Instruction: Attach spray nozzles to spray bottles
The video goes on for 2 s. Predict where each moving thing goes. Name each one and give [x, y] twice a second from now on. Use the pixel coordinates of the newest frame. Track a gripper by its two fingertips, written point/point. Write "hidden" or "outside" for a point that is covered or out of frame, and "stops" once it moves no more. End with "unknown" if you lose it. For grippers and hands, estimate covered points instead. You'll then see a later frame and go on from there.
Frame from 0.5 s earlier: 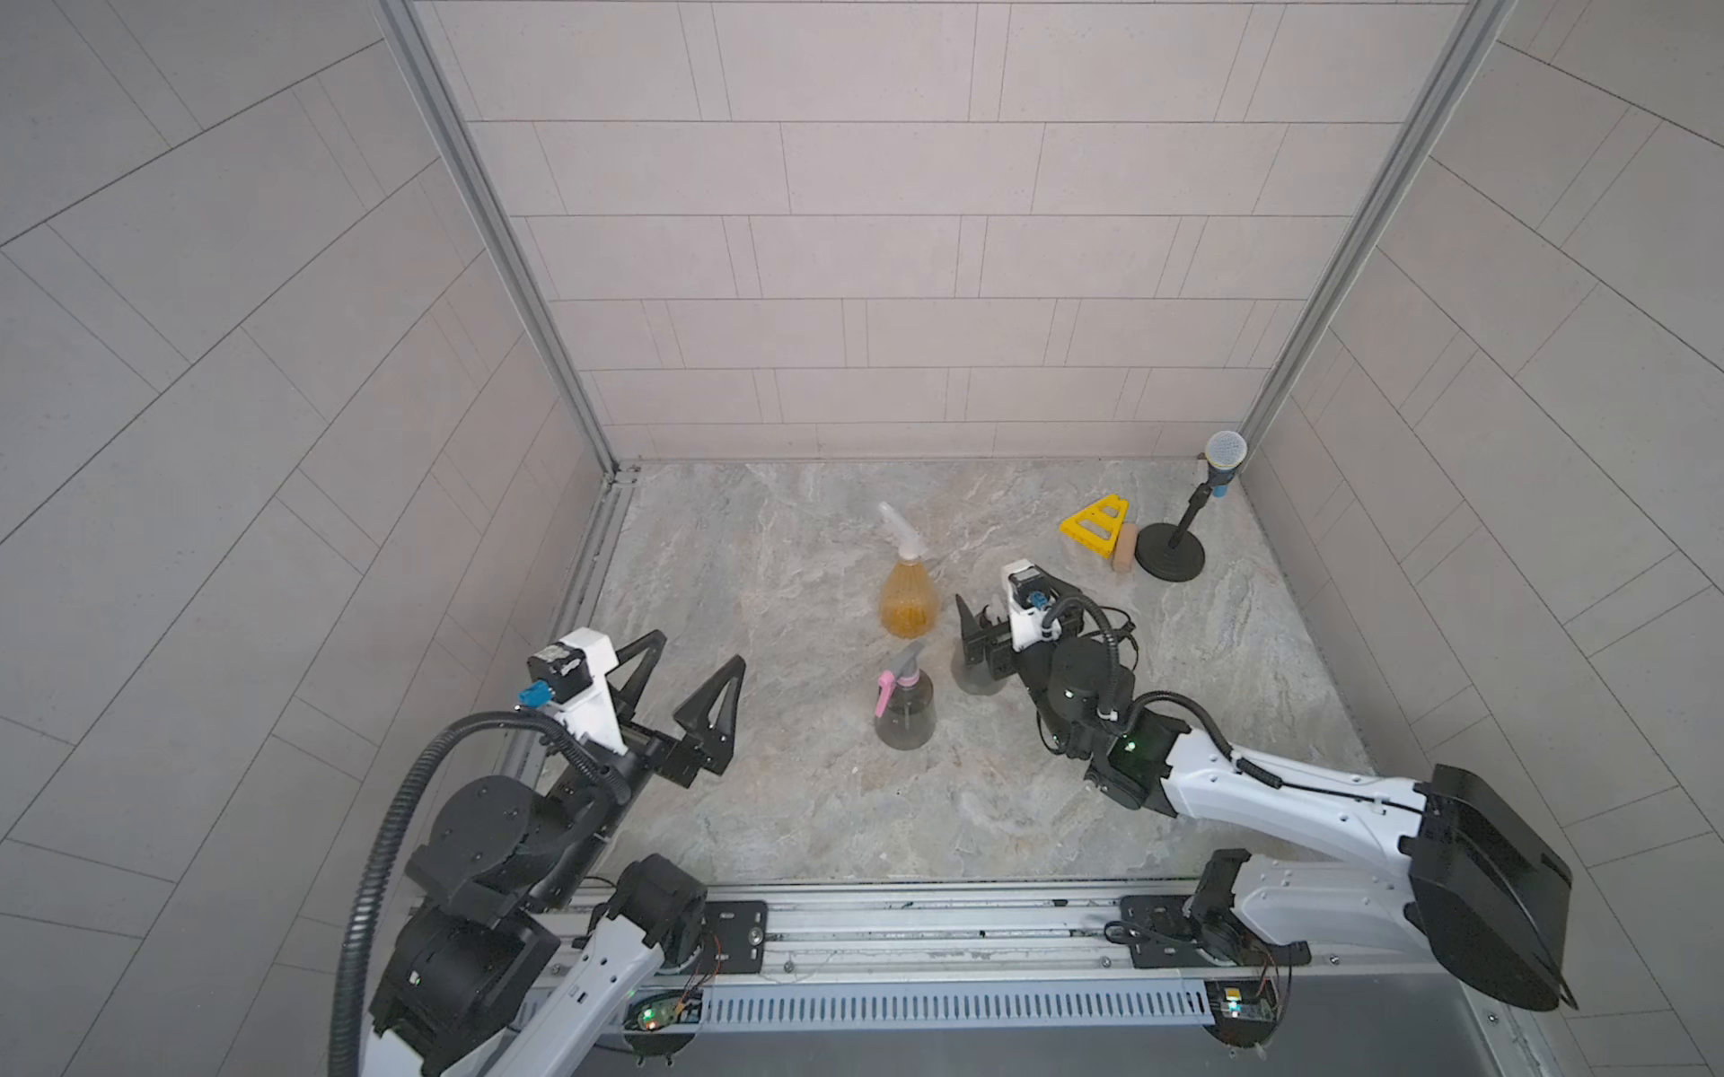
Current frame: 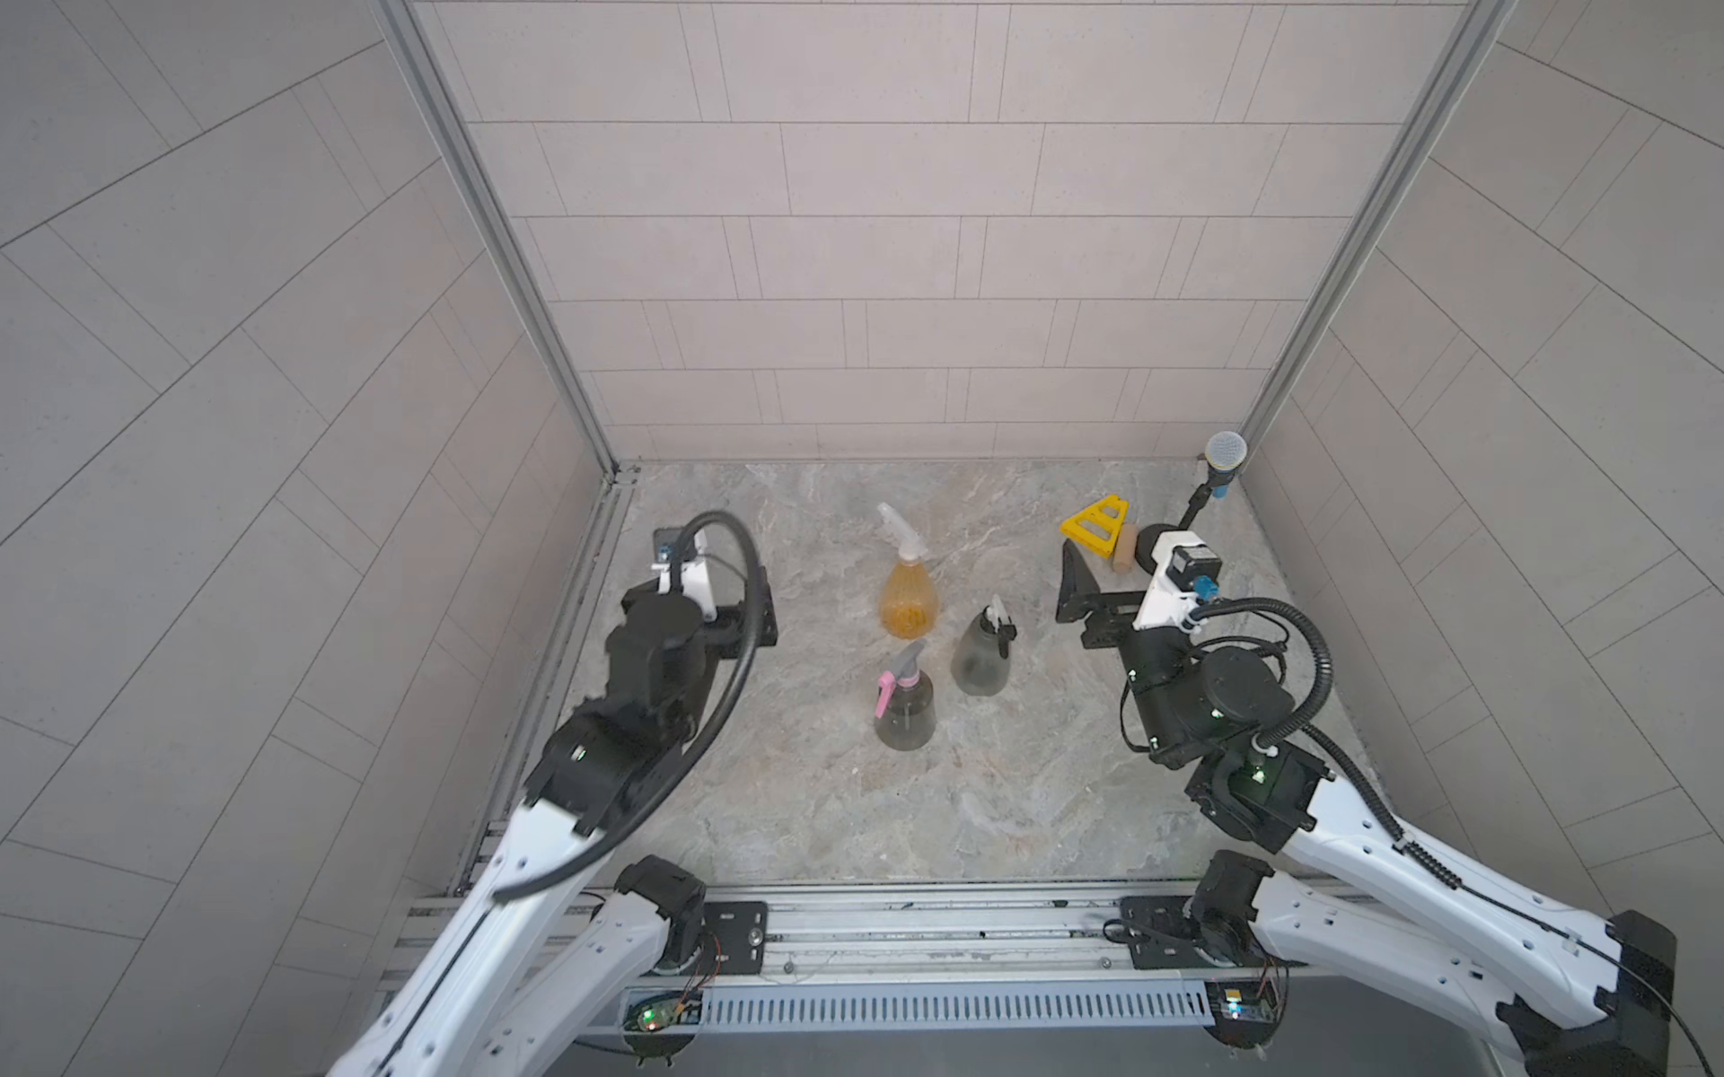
left gripper: [655, 582]/[762, 574] [632, 611]/[733, 579] [649, 639]/[744, 612] [647, 629]/[747, 605] [649, 625]/[749, 603]
right gripper: [1067, 541]/[1158, 560] [1120, 550]/[1211, 575] [1138, 562]/[1230, 585] [1130, 598]/[1234, 614] [1123, 622]/[1226, 638]

